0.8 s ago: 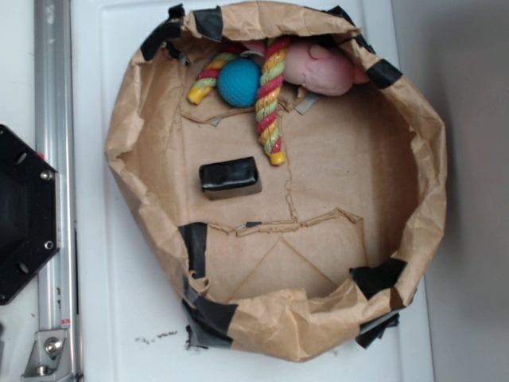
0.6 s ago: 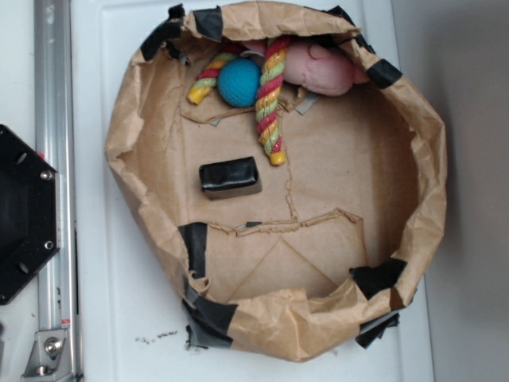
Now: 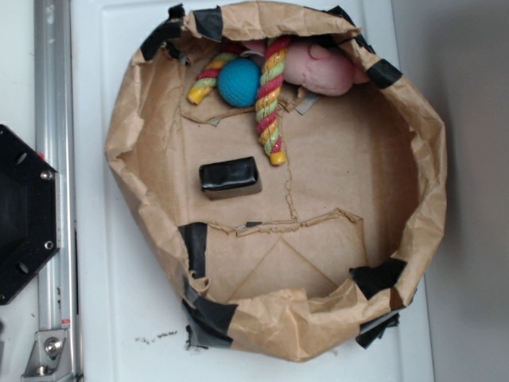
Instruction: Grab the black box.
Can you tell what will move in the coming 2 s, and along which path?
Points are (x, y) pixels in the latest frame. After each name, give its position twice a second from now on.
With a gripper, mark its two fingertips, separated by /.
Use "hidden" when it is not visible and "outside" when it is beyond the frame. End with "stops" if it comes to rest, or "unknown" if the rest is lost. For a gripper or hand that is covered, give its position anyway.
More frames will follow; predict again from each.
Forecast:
black robot gripper: outside outside (224, 195)/(219, 107) (217, 205)/(212, 126) (221, 208)/(215, 137)

